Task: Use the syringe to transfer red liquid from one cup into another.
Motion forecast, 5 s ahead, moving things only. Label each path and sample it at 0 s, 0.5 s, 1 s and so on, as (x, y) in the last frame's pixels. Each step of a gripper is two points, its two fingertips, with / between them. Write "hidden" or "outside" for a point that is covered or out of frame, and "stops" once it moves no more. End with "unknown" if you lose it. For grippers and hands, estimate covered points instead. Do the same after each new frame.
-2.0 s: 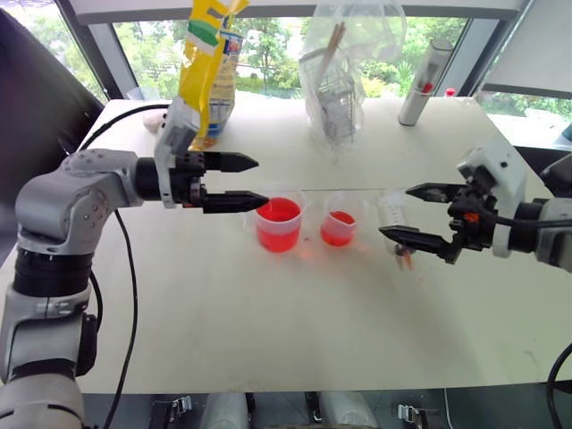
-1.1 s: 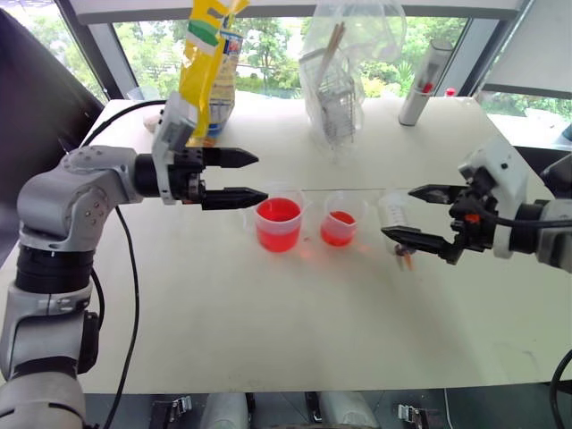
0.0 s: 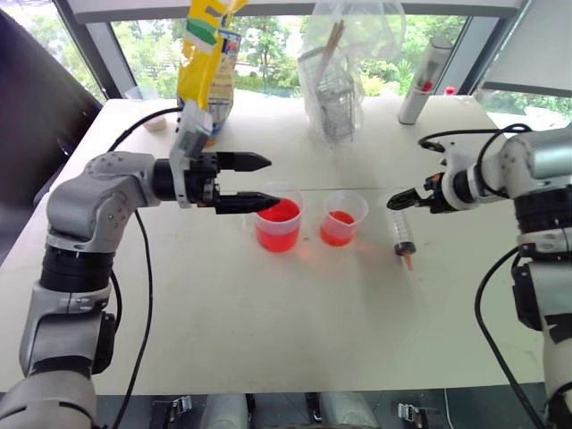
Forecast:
clear plastic syringe: (399, 225) (399, 225) (398, 174) (397, 96) (318, 66) (272, 148) (273, 170) stops
left gripper: (272, 163)/(281, 201) (268, 167)/(278, 205) (266, 154)/(278, 192) (266, 134)/(277, 172) (262, 121)/(272, 160) (247, 108)/(260, 147) (257, 101)/(272, 139) (271, 117)/(280, 139) (273, 132)/(275, 136) (274, 131)/(276, 136) (274, 124)/(275, 128)
right gripper: (425, 189)/(387, 206) (411, 206)/(373, 222) (409, 157)/(372, 174) (410, 80)/(373, 99) (333, 43)/(292, 60) (281, 135)/(252, 150) (280, 159)/(254, 174) (278, 164)/(254, 180) (279, 166)/(255, 181) stops

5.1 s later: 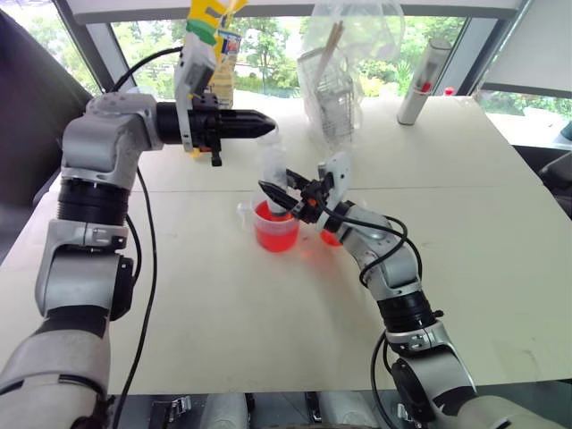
clear plastic syringe: (274, 173) (273, 175) (272, 182) (294, 148) (359, 94) (369, 150) (363, 158) (362, 158) (359, 161) (353, 171) (355, 167)
left gripper: (273, 122)/(275, 127) (272, 113)/(276, 123) (262, 87)/(276, 119) (254, 92)/(270, 128) (280, 113)/(294, 147) (334, 85)/(348, 122) (374, 78)/(390, 109) (385, 100)/(389, 108) (382, 107)/(385, 113) (374, 119)/(376, 126) (375, 116)/(378, 122)
right gripper: (282, 167)/(258, 181) (281, 170)/(258, 185) (279, 176)/(257, 191) (301, 142)/(275, 156) (368, 90)/(335, 97) (377, 150)/(347, 157) (370, 157)/(341, 165) (368, 158)/(339, 166) (364, 160)/(336, 168) (360, 162)/(333, 172) (364, 157)/(335, 167)

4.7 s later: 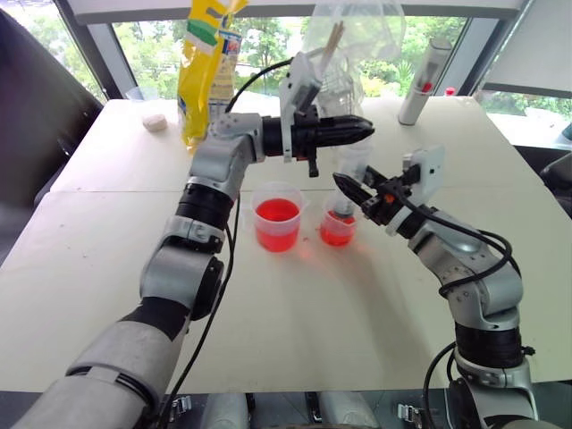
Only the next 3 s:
clear plastic syringe: (352, 173) (357, 163) (353, 154) (370, 177) (392, 207) (397, 224) (397, 227)
left gripper: (373, 124)/(374, 131) (377, 110)/(381, 117) (305, 107)/(321, 128) (285, 125)/(303, 151) (278, 147)/(295, 177) (276, 152)/(292, 182) (261, 161)/(275, 191)
right gripper: (360, 164)/(333, 173) (366, 153)/(337, 164) (364, 145)/(332, 154) (380, 165)/(350, 174) (400, 191)/(373, 203) (405, 209)/(369, 222) (416, 192)/(382, 208)

